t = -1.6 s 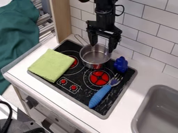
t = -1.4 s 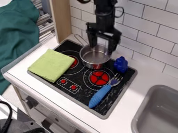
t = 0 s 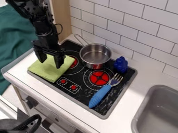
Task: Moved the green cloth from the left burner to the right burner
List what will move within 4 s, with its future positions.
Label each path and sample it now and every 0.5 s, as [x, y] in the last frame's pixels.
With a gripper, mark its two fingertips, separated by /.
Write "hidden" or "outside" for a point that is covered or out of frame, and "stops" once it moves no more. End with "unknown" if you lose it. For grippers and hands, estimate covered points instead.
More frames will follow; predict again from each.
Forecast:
green cloth: [51, 66] [51, 66] [52, 64] [54, 61] [64, 66] [75, 74] [82, 82] [83, 84] [83, 84]
silver pot with wire handle: [95, 55] [95, 55] [95, 55] [95, 55] [97, 55] [99, 54] [101, 53] stops
black robot gripper: [42, 63]/[58, 68] [45, 61]/[60, 66] [46, 61]/[62, 66] [49, 58]/[64, 63] [58, 63]/[74, 69] [69, 70]/[86, 76] [76, 77]/[94, 84] [77, 73]/[95, 80] [78, 61]/[97, 68]

